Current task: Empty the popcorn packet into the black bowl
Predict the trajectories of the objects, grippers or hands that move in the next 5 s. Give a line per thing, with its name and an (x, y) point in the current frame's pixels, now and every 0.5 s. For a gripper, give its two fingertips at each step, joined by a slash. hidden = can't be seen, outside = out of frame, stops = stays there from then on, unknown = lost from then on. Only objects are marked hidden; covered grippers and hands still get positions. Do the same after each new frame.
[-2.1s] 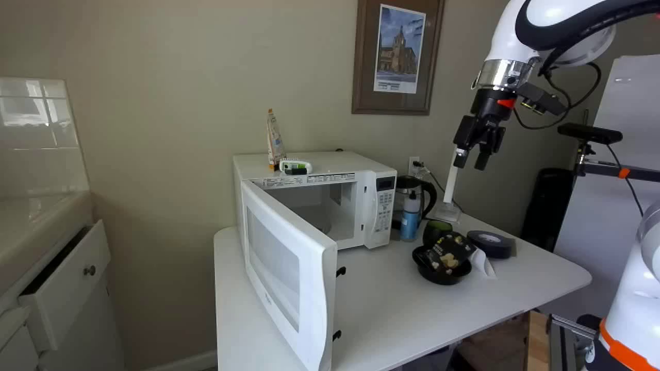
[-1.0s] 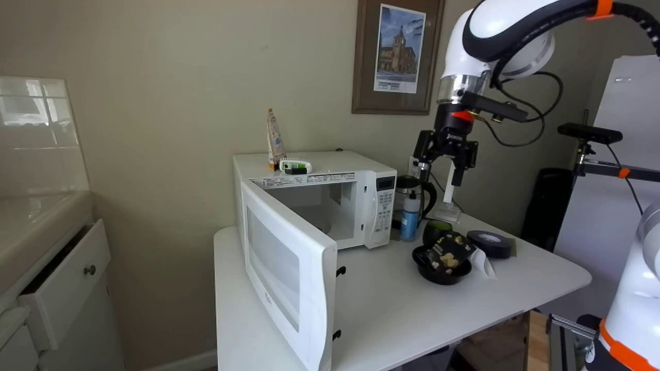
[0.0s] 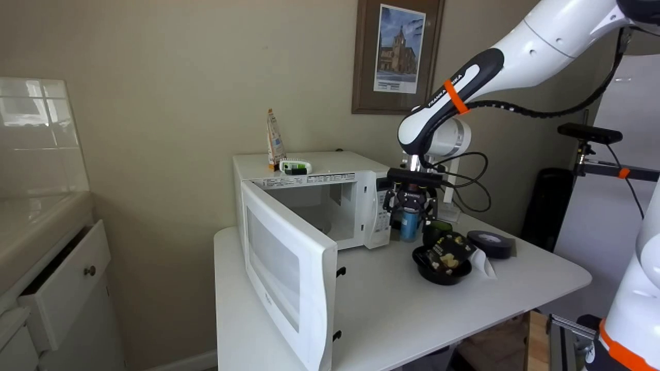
gripper: (423, 232)/(394, 226) (417, 229)/(390, 220) (432, 235)/(406, 229) (441, 248)/(417, 241) (432, 251)/(417, 245) (436, 248)/(422, 242) (445, 247)/(430, 242) (444, 246)/(432, 242) (446, 242)/(438, 240) (447, 239)/(444, 238) (446, 239)/(446, 239)

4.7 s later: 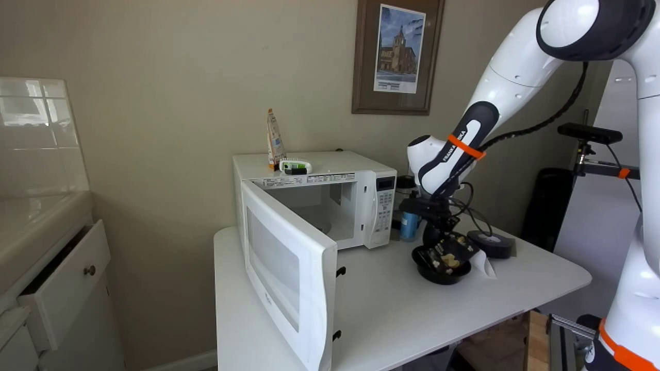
black popcorn packet: (452, 253) (451, 253) (454, 251) (457, 248) (453, 247) (449, 246) (447, 245) (448, 243) (449, 242) (454, 238) (454, 238)
gripper: (446, 239)/(446, 238) (449, 238)/(449, 238) (459, 235)/(459, 235) (464, 229)/(464, 229) (456, 222)/(456, 222) (453, 228)/(452, 228) (446, 234)/(446, 234) (444, 234)/(443, 235) (446, 233)/(446, 233) stops

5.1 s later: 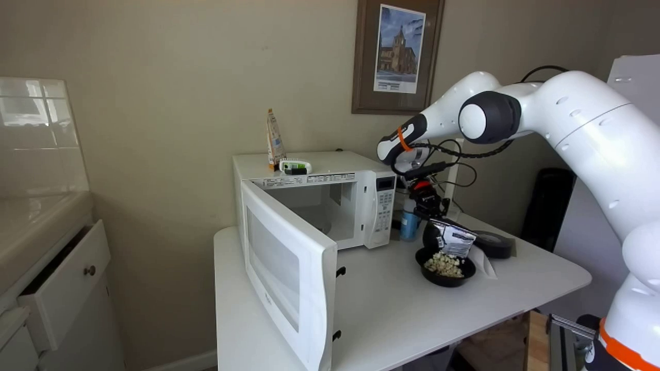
black popcorn packet: (454, 238) (446, 237) (435, 237) (440, 243) (445, 249) (452, 242) (449, 223) (441, 213) (447, 213) (454, 211) (441, 205)
gripper: (446, 228)/(446, 228) (441, 227)/(441, 227) (437, 226)/(436, 226) (438, 230)/(437, 230) (448, 231)/(448, 231) (456, 225)/(456, 225) (457, 207)/(457, 207) (443, 199)/(443, 199) (449, 205)/(449, 205) (460, 201)/(460, 201) (445, 195)/(445, 195)

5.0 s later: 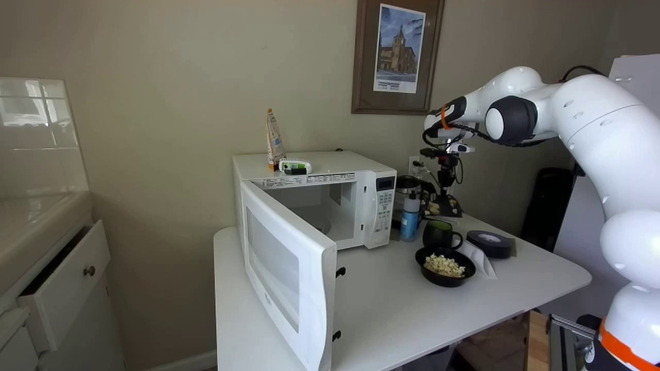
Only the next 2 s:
black popcorn packet: (441, 205) (436, 227) stops
gripper: (445, 195)/(445, 195) (438, 195)/(433, 192) (471, 188)/(457, 182) (485, 181)/(466, 173) (479, 182)/(457, 175)

